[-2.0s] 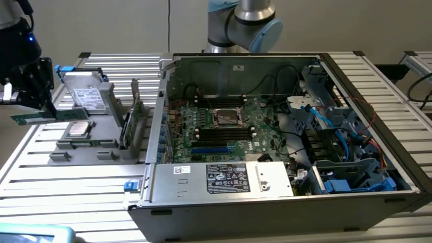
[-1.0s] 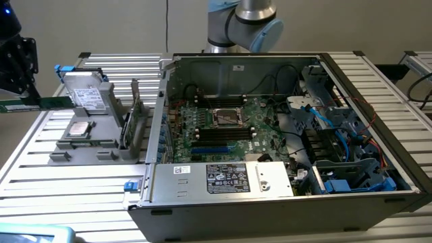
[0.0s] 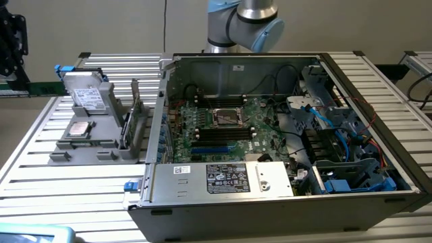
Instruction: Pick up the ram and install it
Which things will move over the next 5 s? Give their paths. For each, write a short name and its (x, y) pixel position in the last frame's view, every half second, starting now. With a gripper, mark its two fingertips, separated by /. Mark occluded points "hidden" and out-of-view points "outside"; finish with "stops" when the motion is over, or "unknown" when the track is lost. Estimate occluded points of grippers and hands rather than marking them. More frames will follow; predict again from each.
green RAM stick: (22, 90) (26, 79) (28, 79) (28, 82) (42, 81) (55, 80) (69, 79) (84, 78) (100, 77) (115, 77) (130, 76)
gripper: (24, 85)/(23, 87) (27, 76)/(26, 78) (27, 76)/(25, 78) (28, 79)/(26, 81) (41, 79)/(40, 81) (57, 79)/(56, 80) (74, 77)/(73, 79) (90, 75)/(89, 77) (105, 74)/(104, 76) (120, 74)/(120, 76) (135, 74)/(135, 76)

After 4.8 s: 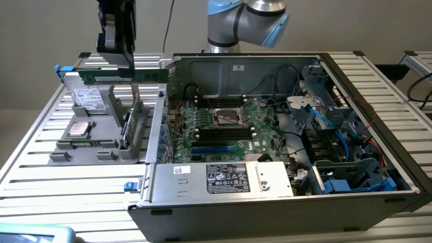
green RAM stick: (124, 76) (139, 76) (154, 74) (169, 73) (184, 72) (199, 75) (212, 79) (223, 82) (232, 84) (233, 86) (233, 88)
gripper: (129, 74)/(129, 76) (144, 73)/(144, 75) (159, 71)/(159, 73) (174, 70)/(174, 71) (188, 69)/(189, 71) (203, 72)/(203, 74) (216, 77)/(217, 78) (229, 80)/(230, 82) (235, 81)/(235, 83) (236, 83)/(237, 84) (236, 85)/(236, 87)

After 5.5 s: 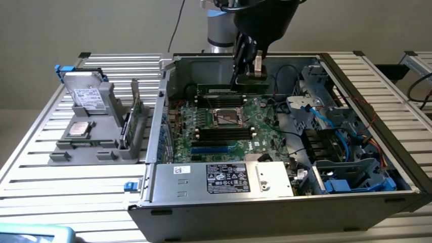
green RAM stick: (233, 90) (232, 90) (230, 90) (230, 91) (229, 91) (229, 92) (229, 93) (229, 93) (229, 97) (228, 100) (228, 103)
gripper: (235, 87)/(236, 89) (234, 88)/(234, 89) (233, 87)/(233, 89) (232, 88)/(232, 90) (232, 89)/(232, 90) (231, 89)/(232, 90) (231, 89)/(232, 90) (231, 91)/(231, 92) (231, 94)/(231, 96) (230, 98)/(231, 99) (230, 101)/(230, 102)

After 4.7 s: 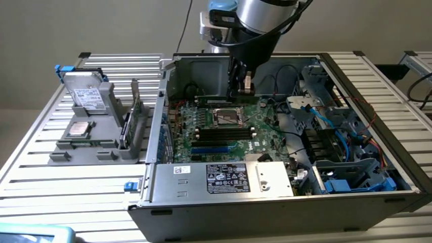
green RAM stick: (228, 101) (228, 104) (227, 107) (227, 110) (227, 112) (226, 115) (226, 117) (226, 120) (226, 122) (226, 124) (226, 126)
gripper: (230, 99)/(230, 100) (230, 102)/(230, 103) (229, 105)/(230, 107) (229, 108)/(229, 110) (229, 110)/(229, 112) (228, 113)/(229, 114) (228, 115)/(228, 116) (228, 117)/(228, 119) (228, 119)/(228, 121) (228, 121)/(228, 123) (228, 123)/(228, 125)

